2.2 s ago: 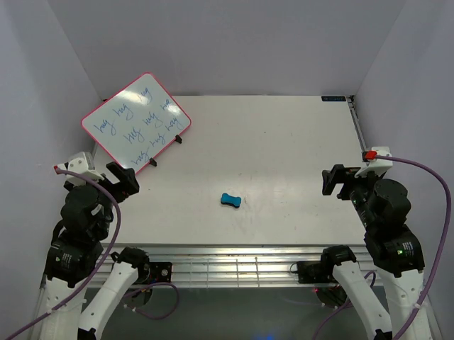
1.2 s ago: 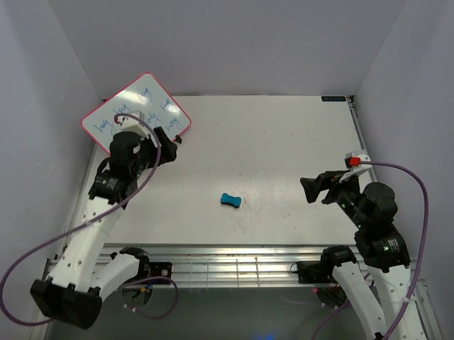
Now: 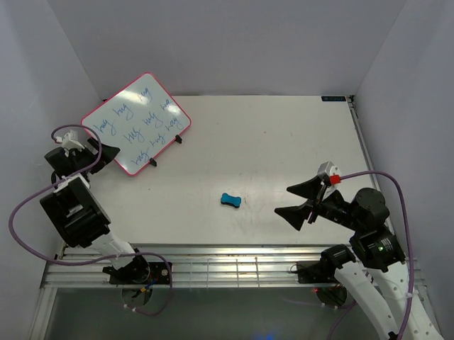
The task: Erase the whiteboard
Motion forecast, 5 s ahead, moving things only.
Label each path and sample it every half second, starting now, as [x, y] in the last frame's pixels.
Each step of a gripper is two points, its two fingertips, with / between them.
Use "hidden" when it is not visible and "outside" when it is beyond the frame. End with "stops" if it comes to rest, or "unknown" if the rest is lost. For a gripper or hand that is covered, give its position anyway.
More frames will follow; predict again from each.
pink-framed whiteboard: [138, 124] [138, 124] [138, 124] [138, 124] [138, 124] [138, 124] [132, 114] [144, 96] [175, 110] [184, 153] [185, 157]
robot's left gripper: [106, 158]/[118, 149] [113, 154]/[121, 148] [117, 153]/[121, 148] [119, 147]/[121, 145] [122, 143]/[123, 143] [123, 143]/[123, 143] [121, 140]/[121, 140] [119, 116]/[119, 116] [152, 114]/[152, 114] [168, 167]/[168, 167] [170, 170]/[170, 170]
robot's right gripper: [275, 208]/[286, 188] [273, 206]/[284, 187] [273, 204]/[285, 185] [273, 201]/[286, 182] [274, 200]/[286, 182] [274, 201]/[287, 182] [274, 201]/[287, 183] [275, 199]/[288, 181] [282, 183]/[301, 175] [260, 190]/[276, 180] [236, 207]/[248, 192]

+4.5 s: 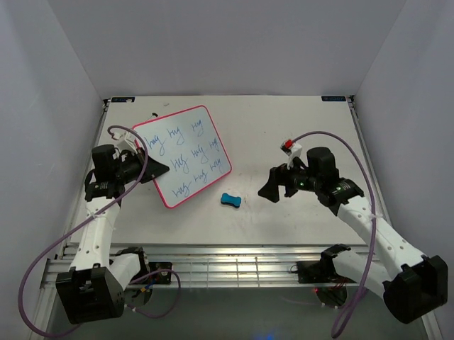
pink-framed whiteboard: [184, 154] [185, 157] [186, 158] [186, 158] [201, 170] [233, 199] [247, 213] stops
blue bone-shaped eraser: [231, 200] [231, 200] [231, 200] [231, 200] [235, 196] [244, 188] [234, 182] [220, 190] [219, 186] [222, 181] [231, 179]
robot's left gripper: [168, 168]/[168, 167] [170, 170]/[170, 170] [170, 171]/[170, 171] [171, 171]/[171, 171] [174, 171]/[174, 170] [211, 190]/[211, 190] [219, 209]/[219, 208] stops
robot's right gripper: [258, 192]/[274, 182] [235, 207]/[247, 192] [228, 206]/[235, 193] [229, 203]/[234, 195] [238, 200]/[242, 194] [251, 187]/[256, 182] [231, 181]/[236, 176] [219, 195]/[226, 187] [221, 192]/[226, 187] [220, 181]/[225, 176] [234, 182]/[239, 178]

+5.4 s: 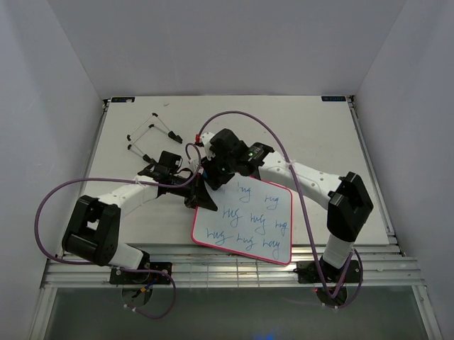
pink-framed whiteboard: [243, 215] [243, 214] [242, 214] [242, 213] [241, 211] [239, 210] [238, 210] [236, 208] [236, 207] [231, 202] [231, 200]
blue bone-shaped eraser: [211, 179] [217, 177] [223, 185] [236, 190] [243, 185] [211, 178] [245, 185] [202, 188] [254, 188] [248, 188] [250, 189]
robot's left gripper: [217, 209]/[217, 209] [216, 209]/[216, 209] [216, 209]/[216, 209] [215, 208]/[215, 208] [214, 207]/[214, 207] [213, 207]/[213, 207] [212, 206]/[212, 206] [209, 206]/[210, 205] [209, 204]/[209, 204] [204, 201]/[205, 201] [204, 200]/[204, 200]
robot's right gripper: [209, 183]/[214, 179] [216, 182]/[221, 178] [221, 179]/[227, 175] [231, 197]/[237, 194] [247, 190]/[253, 188] [210, 181]/[215, 177] [246, 188]/[251, 186] [201, 193]/[206, 188] [249, 190]/[255, 189] [253, 190]/[258, 188] [247, 192]/[253, 191]

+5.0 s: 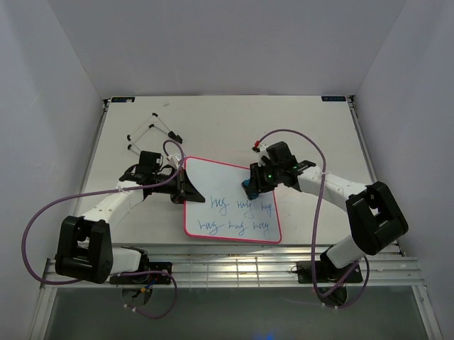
pink-framed whiteboard: [231, 200] [231, 200] [231, 198] [231, 195] [231, 195] [231, 195] [228, 195] [226, 193] stops
blue bone-shaped eraser: [250, 189] [248, 194] [221, 203] [237, 204] [231, 196] [223, 193] [242, 201] [238, 203] [258, 193] [268, 187] [245, 197]
robot's right gripper: [248, 192]/[253, 191] [263, 192]/[268, 191] [208, 212]/[213, 208] [241, 204]/[246, 202] [223, 198]/[229, 195] [213, 195]/[219, 191] [265, 202]/[271, 201] [230, 211]/[235, 208] [259, 195]/[264, 194] [268, 189]/[274, 188] [244, 200]/[249, 197]

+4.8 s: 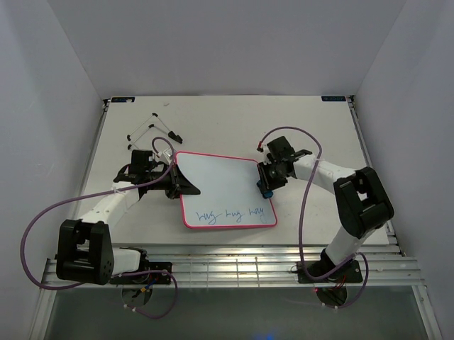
pink-framed whiteboard: [225, 191] [226, 189] [223, 178] [223, 178] [223, 177] [222, 177] [223, 177] [222, 171] [219, 168] [225, 177] [227, 188]
blue bone-shaped eraser: [265, 188] [217, 209] [233, 202] [247, 198] [202, 209] [230, 205] [207, 211] [223, 205] [265, 196] [254, 192] [268, 194]
robot's left gripper: [200, 192]/[200, 192] [200, 191]/[200, 191] [199, 184]/[199, 184] [198, 183]/[198, 183] [199, 183]/[199, 183] [199, 182]/[199, 182] [199, 182]/[199, 182] [198, 179]/[198, 179] [198, 176]/[198, 176] [201, 184]/[201, 184] [201, 190]/[201, 190]
robot's right gripper: [261, 192]/[266, 190] [214, 213]/[219, 209] [231, 204]/[236, 202] [245, 201]/[250, 199] [189, 216]/[194, 211] [236, 206]/[242, 203] [205, 214]/[211, 210] [225, 206]/[230, 203] [263, 198]/[269, 197] [247, 192]/[252, 191] [268, 195]/[273, 195]

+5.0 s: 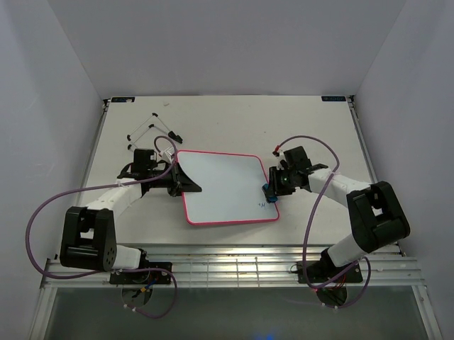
pink-framed whiteboard: [227, 188] [228, 188] [228, 188] [228, 188] [228, 188] [226, 186] [208, 160] [207, 154] [192, 100] [162, 84] [147, 93]
blue bone-shaped eraser: [270, 193] [253, 207] [275, 203] [263, 204] [239, 179] [281, 183] [299, 188] [298, 188] [298, 188] hidden hidden
robot's left gripper: [201, 190]/[201, 190] [201, 191]/[201, 191] [201, 190]/[201, 190] [201, 191]/[201, 190] [201, 190]/[202, 190] [201, 190]/[201, 190] [190, 174]/[190, 174] [189, 168]/[189, 168] [176, 119]/[177, 119] [147, 103]/[147, 103] [125, 117]/[125, 118]
robot's right gripper: [266, 195]/[272, 194] [251, 210]/[255, 208] [270, 205]/[276, 205] [262, 207]/[267, 206] [232, 182]/[236, 181] [280, 186]/[286, 185] [297, 188]/[304, 188] [292, 187]/[310, 188] [282, 182]/[302, 182] [277, 196]/[292, 191] [273, 199]/[288, 193]

